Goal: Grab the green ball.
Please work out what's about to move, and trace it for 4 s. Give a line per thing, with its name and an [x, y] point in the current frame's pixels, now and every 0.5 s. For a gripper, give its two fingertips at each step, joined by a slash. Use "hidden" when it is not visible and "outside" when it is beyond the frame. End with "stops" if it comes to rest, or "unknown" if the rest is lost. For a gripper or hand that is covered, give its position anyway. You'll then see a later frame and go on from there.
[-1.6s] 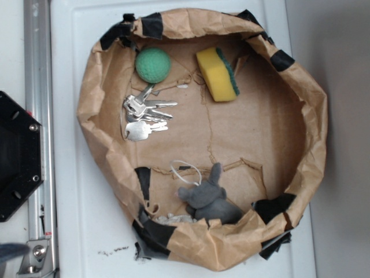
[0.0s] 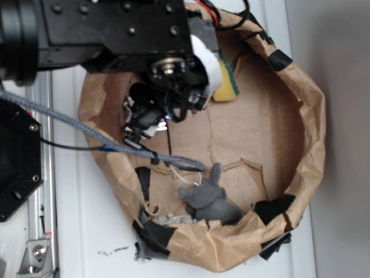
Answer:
black robot gripper: [138, 126]/[148, 85] [134, 113]/[146, 71] [131, 100]/[143, 57] [134, 92]/[147, 50] [143, 88]/[154, 48] [149, 84]/[159, 47] [148, 81]/[158, 49] [173, 95]/[183, 61] [210, 123]/[219, 86]

